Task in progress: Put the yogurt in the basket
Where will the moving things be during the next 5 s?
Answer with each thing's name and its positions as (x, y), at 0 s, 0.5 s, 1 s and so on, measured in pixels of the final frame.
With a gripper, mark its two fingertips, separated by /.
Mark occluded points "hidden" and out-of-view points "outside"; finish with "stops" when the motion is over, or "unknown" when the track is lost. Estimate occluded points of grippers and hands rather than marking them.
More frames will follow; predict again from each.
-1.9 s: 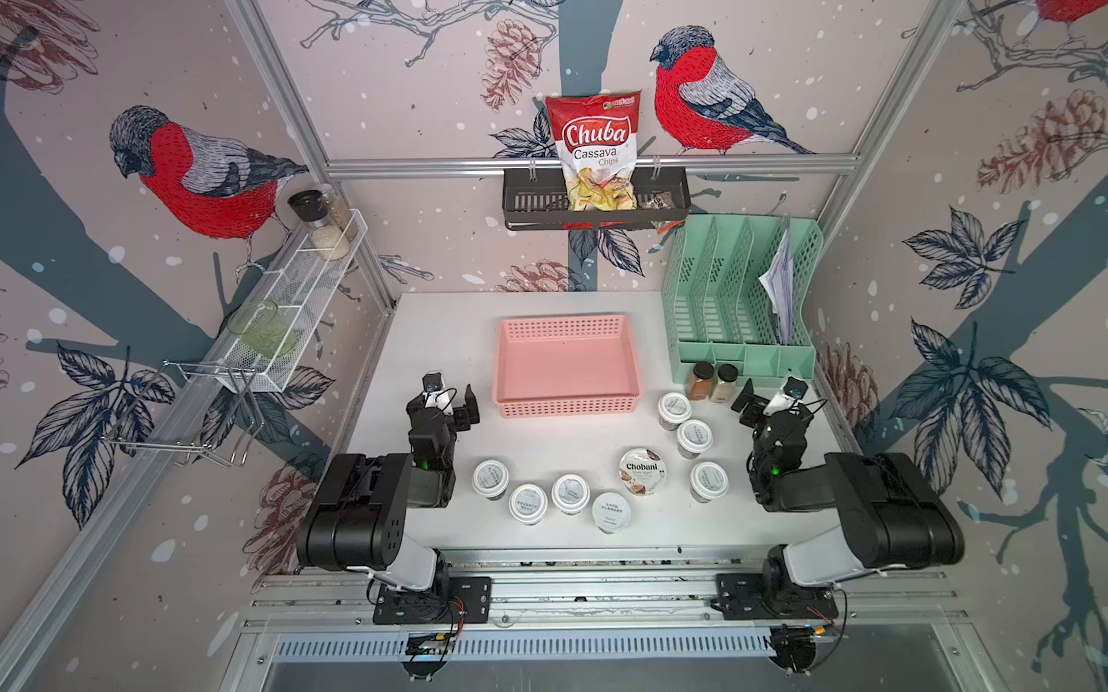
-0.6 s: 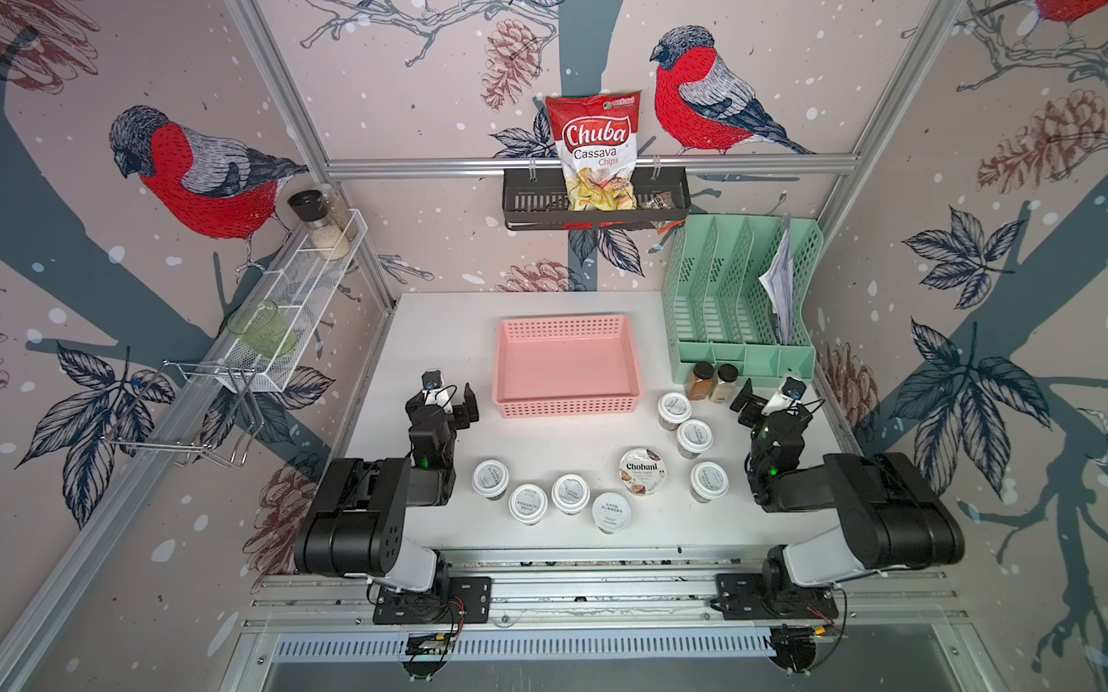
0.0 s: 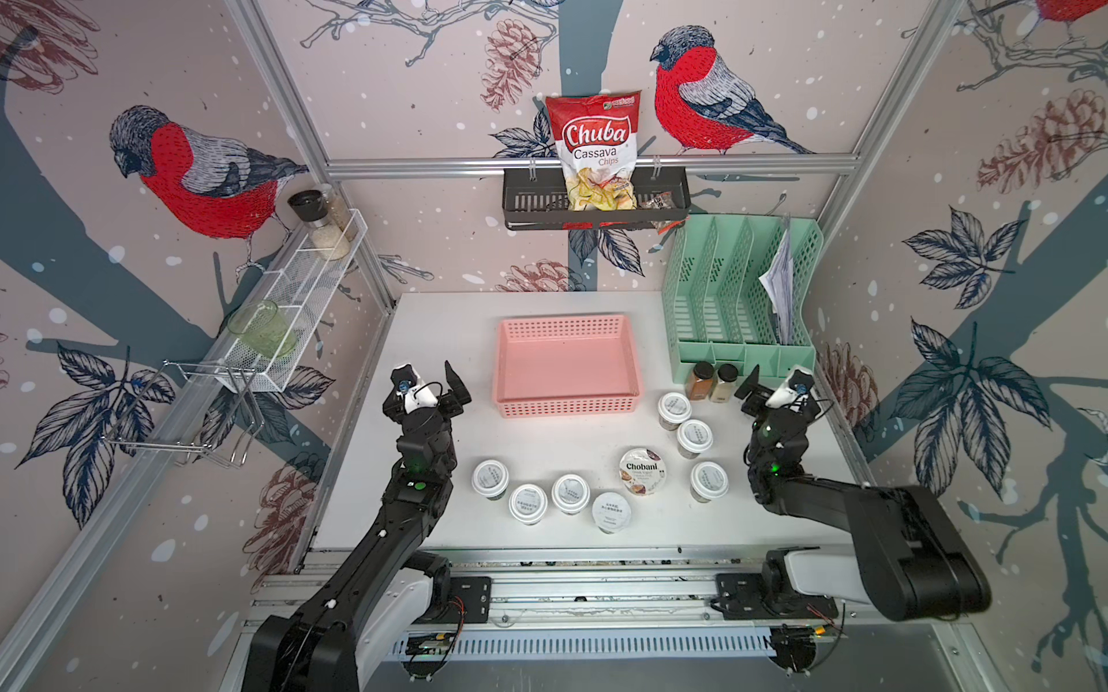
robot's left gripper: (402, 380)/(447, 364) (424, 347)/(467, 333) (433, 339)/(477, 325) (431, 342)/(476, 328) (438, 345)/(483, 333) stops
robot's right gripper: (758, 367)/(803, 386) (707, 342)/(752, 355) (663, 383)/(703, 386) (663, 394)/(705, 395) (658, 406)/(699, 405) (657, 411)/(697, 409) (658, 410)/(695, 408) (659, 410)/(695, 408) (661, 409)/(694, 407) (654, 379)/(686, 376) (620, 337)/(650, 332)

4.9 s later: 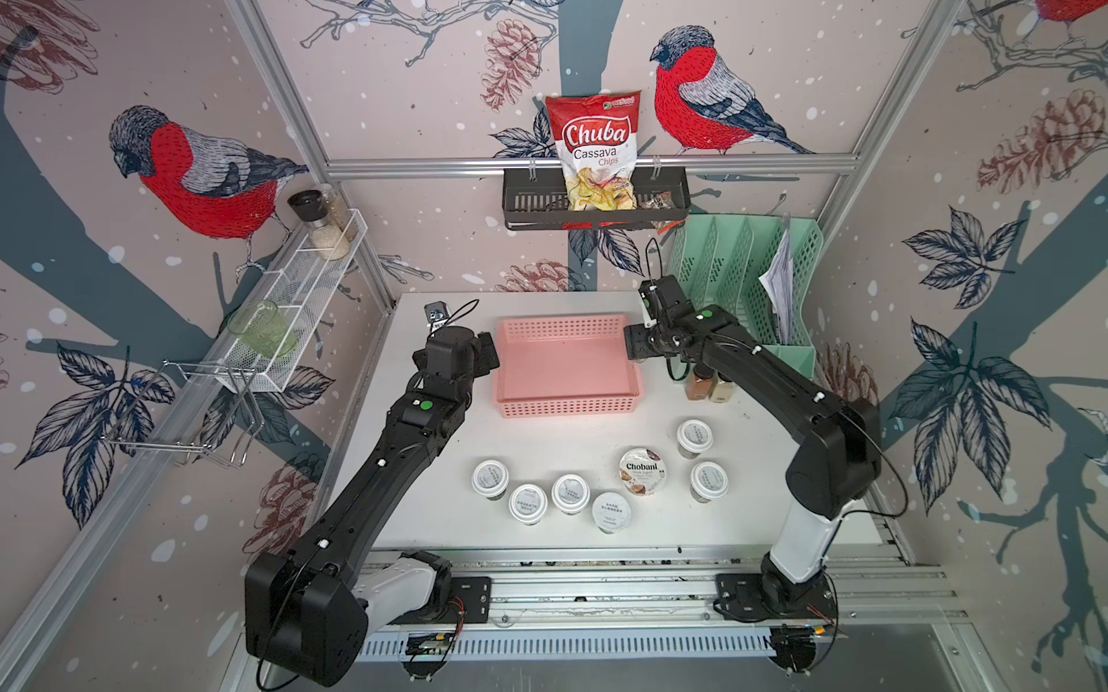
robot's left gripper: (437, 347)/(482, 335) (440, 346)/(485, 334) (442, 344)/(487, 333) (438, 348)/(482, 335) (438, 347)/(483, 336) (449, 344)/(493, 334) (473, 345)/(517, 340) stops
robot's right gripper: (628, 344)/(659, 340) (598, 325)/(626, 318) (595, 342)/(623, 335) (595, 341)/(622, 334) (592, 336)/(625, 328) (601, 309)/(637, 302) (668, 419)/(714, 420) (681, 433)/(725, 444) (678, 438)/(720, 444) (677, 433)/(714, 436) (679, 434)/(713, 436)

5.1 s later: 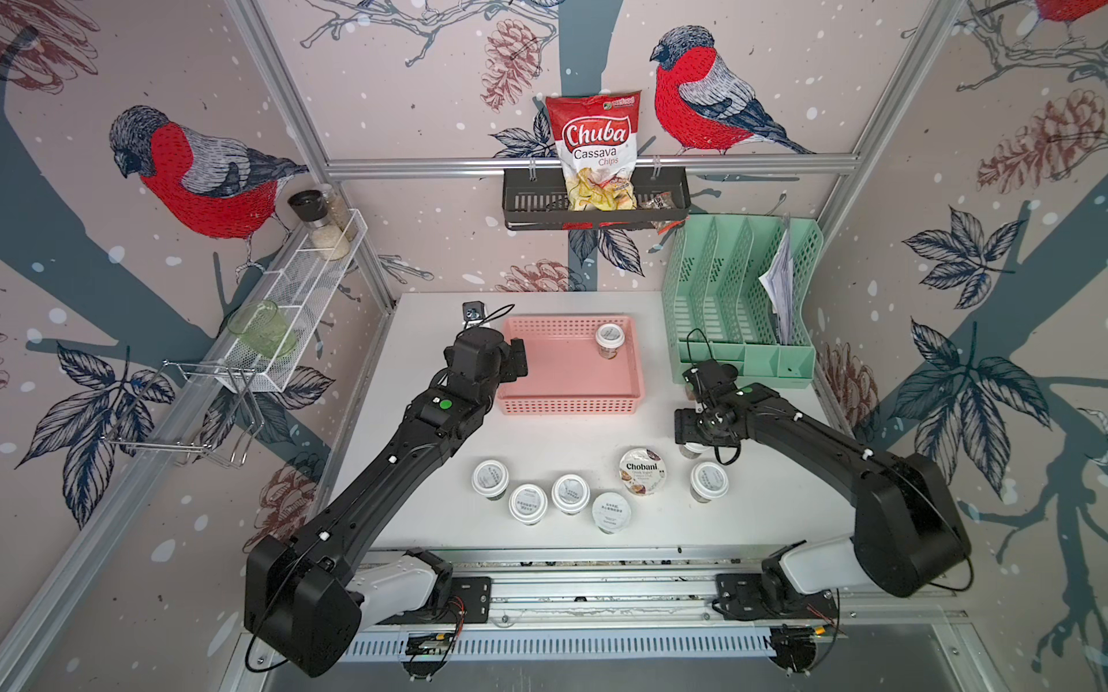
small white yogurt cup: (692, 439) (688, 413) (660, 362) (611, 332) (582, 334) (575, 338) stops
robot's right gripper: (679, 434)/(713, 436) (675, 412)/(709, 414) (643, 357)/(677, 356) (592, 329)/(623, 325) (566, 334)/(595, 327) (562, 338)/(591, 332) (563, 346)/(591, 339) (562, 347)/(590, 339) (563, 346)/(593, 338) (559, 331)/(592, 323) (589, 326)/(627, 318)

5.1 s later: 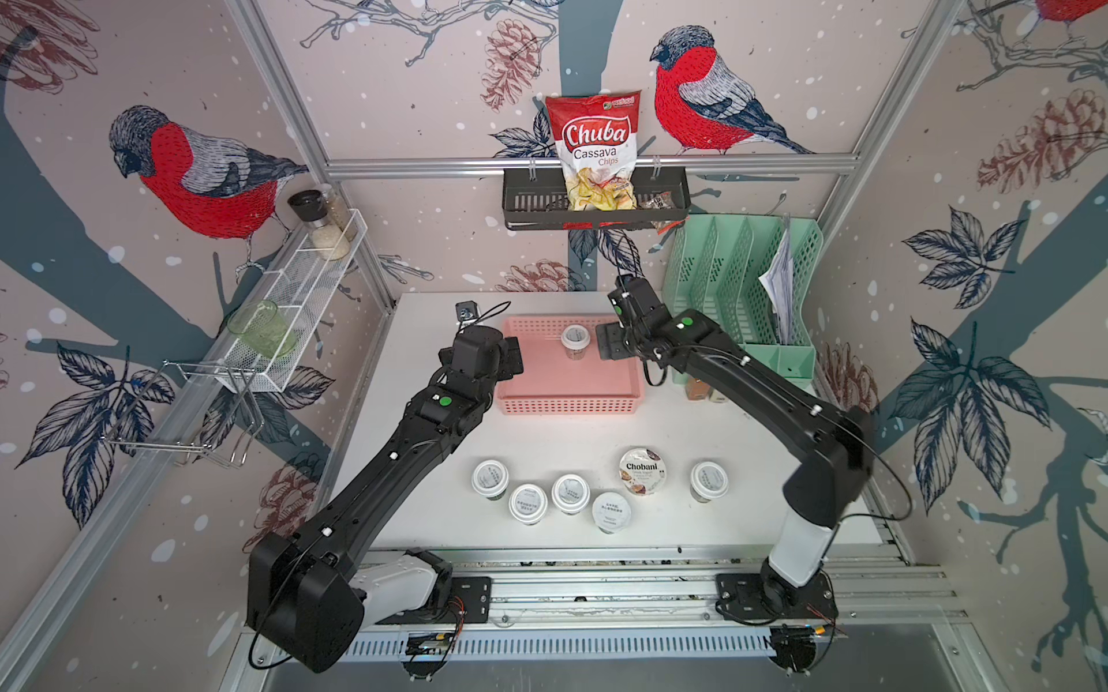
small white yogurt cup: (708, 483) (708, 483) (708, 483) (708, 483) (706, 481) (704, 475) (703, 469) (675, 399) (628, 359) (616, 358) (615, 361)
robot's right gripper: (603, 339)/(641, 332) (680, 444)/(724, 449) (688, 474)/(736, 488) (688, 474)/(734, 486) (688, 478)/(731, 488) (690, 478)/(727, 485) (688, 464)/(724, 470) (663, 398)/(698, 399) (609, 353)/(640, 350) (599, 359)/(628, 355) (600, 364)/(628, 360)

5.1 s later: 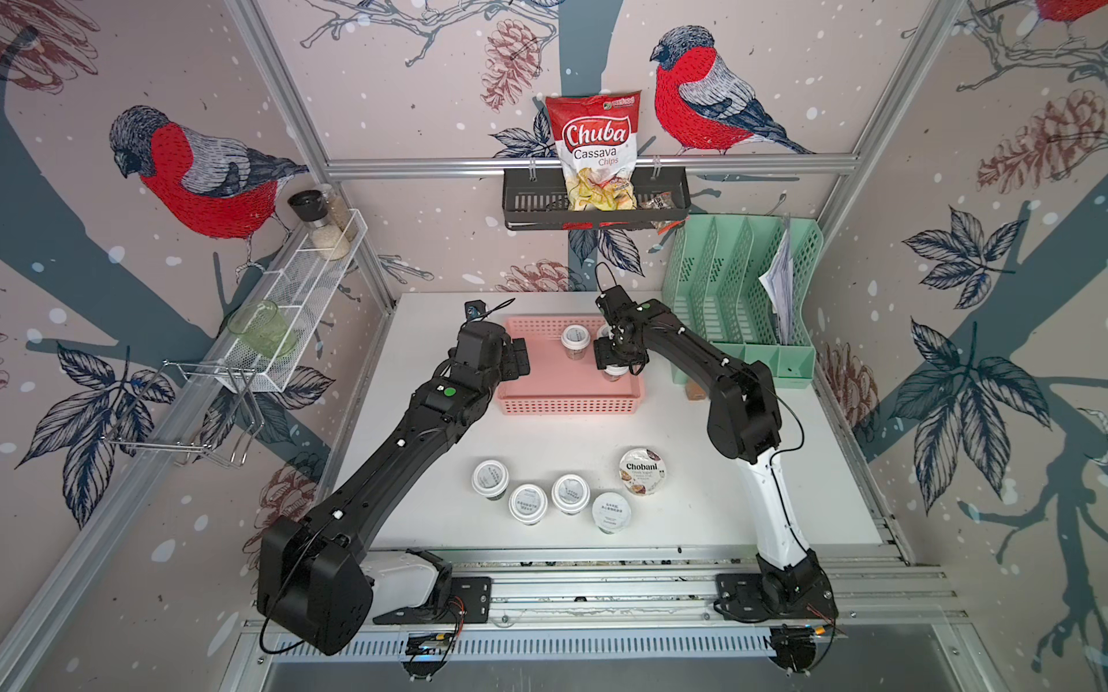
robot's left gripper: (475, 350)/(519, 344) (472, 349)/(516, 343) (471, 349)/(515, 342) (472, 350)/(516, 344) (457, 425)/(502, 413) (463, 477)/(504, 453) (467, 484)/(508, 461) (465, 488)/(506, 468) (471, 484)/(510, 466) stops
robot's right gripper: (600, 364)/(628, 360) (598, 360)/(628, 356) (596, 348)/(630, 344) (605, 345)/(640, 340) (619, 381)/(655, 377) (616, 380)/(649, 376) stops

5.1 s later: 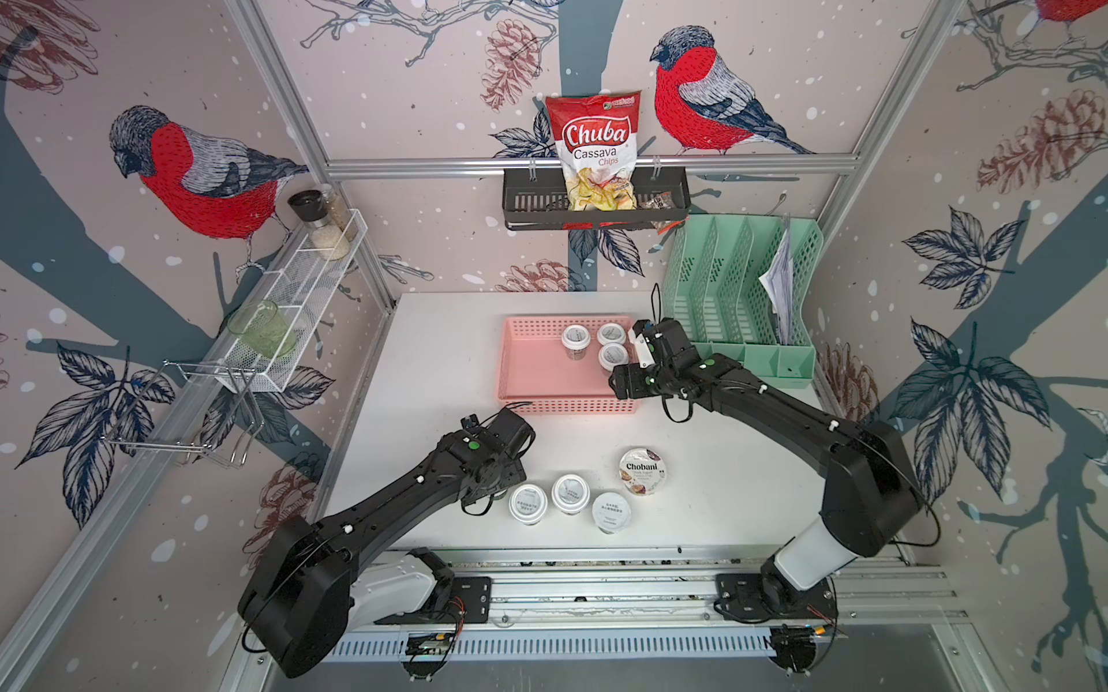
small white yogurt cup: (490, 479) (491, 444) (493, 404) (515, 360) (531, 343) (535, 342) (536, 344) stops
robot's left gripper: (475, 487)/(511, 472) (478, 477)/(510, 463) (469, 414)/(502, 401) (497, 357)/(528, 351) (518, 334)/(546, 329) (520, 341)/(548, 337) (522, 344)/(549, 340) (526, 340)/(553, 336) stops

